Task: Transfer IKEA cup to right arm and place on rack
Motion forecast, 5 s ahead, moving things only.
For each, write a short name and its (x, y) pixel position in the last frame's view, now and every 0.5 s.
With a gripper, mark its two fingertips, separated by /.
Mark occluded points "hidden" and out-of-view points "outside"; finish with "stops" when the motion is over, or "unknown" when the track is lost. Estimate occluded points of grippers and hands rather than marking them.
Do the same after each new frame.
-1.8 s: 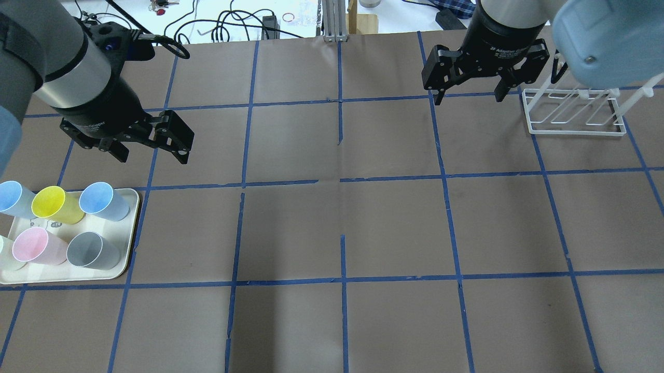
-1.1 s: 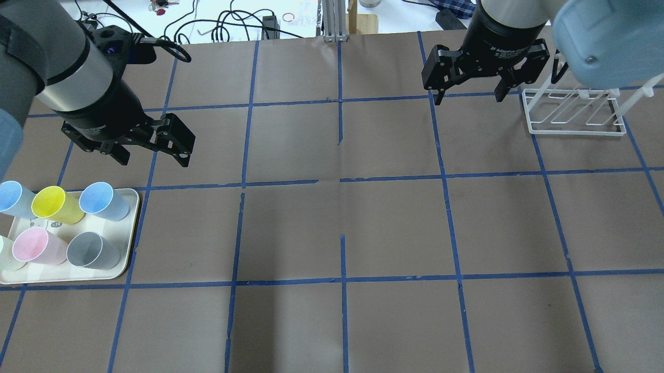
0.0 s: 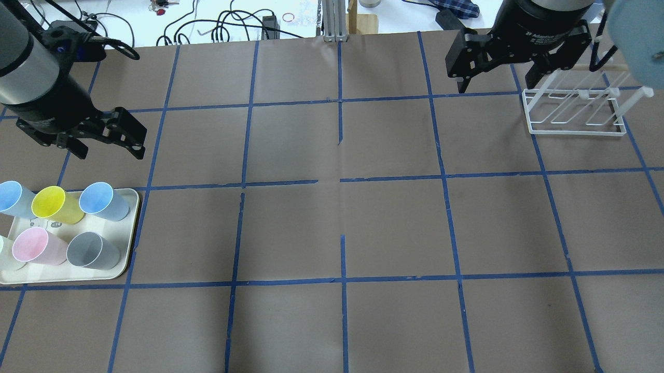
light blue plastic cup: (104, 202) (104, 202) (104, 202) (104, 202) (104, 202) (104, 202) (104, 202) (99, 193) (126, 158) (161, 117) (215, 85)
robot's left gripper: (88, 154)/(141, 154) (39, 147)/(84, 155) (27, 159)/(63, 169) (47, 174)/(76, 185) (66, 186)/(87, 194) (73, 191)/(93, 199) (81, 194)/(96, 201) (84, 190)/(85, 190) (92, 159)/(93, 159) (141, 126)/(142, 125) (201, 103)/(201, 101)
robot's right gripper: (462, 87)/(524, 84) (518, 85)/(580, 77) (595, 87)/(649, 80) (566, 108)/(603, 120) (519, 95)/(536, 131) (484, 59)/(486, 113) (428, 38)/(428, 97) (399, 35)/(400, 95) stops

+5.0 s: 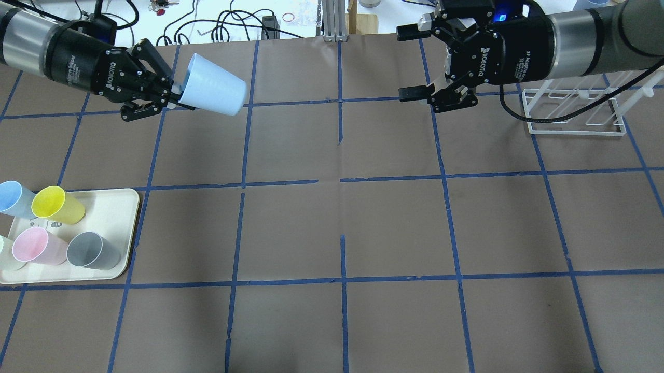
light blue plastic cup: (213, 86) (284, 40) (305, 42) (320, 50) (331, 56) (337, 60) (340, 63) (340, 65) stops
robot's left gripper: (199, 103)/(200, 102) (271, 66)/(271, 65) (310, 66)/(310, 64) (314, 78)/(314, 77) (319, 85)/(319, 83) (325, 88)/(325, 87) (327, 91)/(327, 89) (327, 93)/(327, 91) (327, 94)/(327, 92) (324, 97)/(325, 82) (299, 111)/(298, 47)
robot's right gripper: (397, 37)/(399, 93) (385, 44)/(388, 98) (364, 42)/(368, 96) (357, 35)/(361, 88) (355, 30)/(358, 83) (355, 31)/(357, 84) (349, 34)/(352, 85) (347, 36)/(350, 85) (344, 41)/(347, 82) stops

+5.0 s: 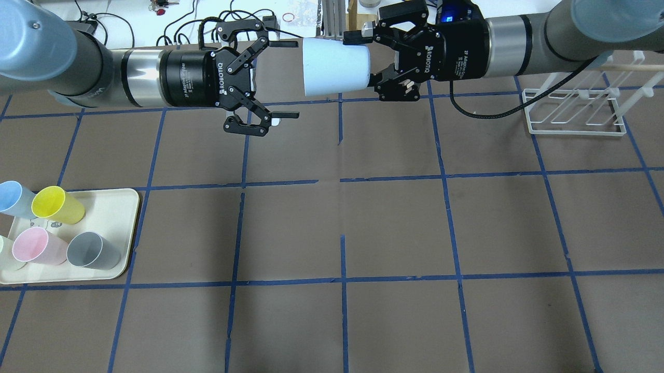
light blue plastic cup: (335, 66) (341, 73) (382, 85) (428, 98) (478, 106) (551, 84) (586, 77) (591, 85) (586, 88) (578, 94) (571, 104)
robot's left gripper: (300, 111)/(299, 47) (260, 113)/(262, 50) (194, 137)/(224, 94) (120, 131)/(169, 113) (111, 133)/(169, 127) (128, 148)/(184, 145) (140, 151)/(193, 148) (138, 153)/(191, 150) (137, 153)/(191, 149) (131, 151)/(185, 148) (123, 150)/(178, 147)
robot's right gripper: (344, 41)/(348, 80) (347, 44)/(352, 81) (362, 82)/(375, 108) (398, 103)/(420, 115) (465, 94)/(493, 93) (542, 72)/(576, 67) (573, 61)/(609, 56) (581, 75)/(615, 71) (576, 78)/(608, 75) (569, 78)/(601, 74) (567, 72)/(611, 64)

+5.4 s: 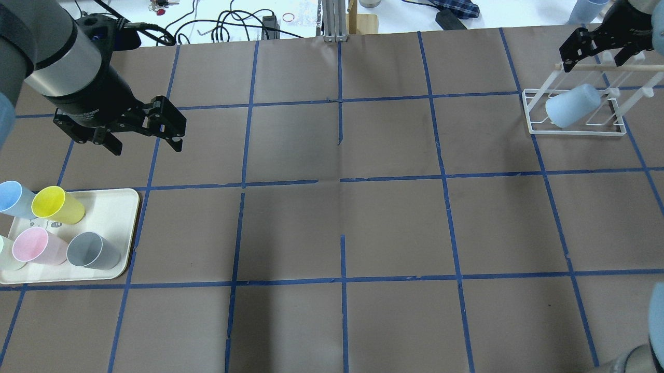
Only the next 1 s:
robot's right gripper: (567, 68)/(614, 62) (535, 70)/(589, 68) (472, 87)/(531, 88)

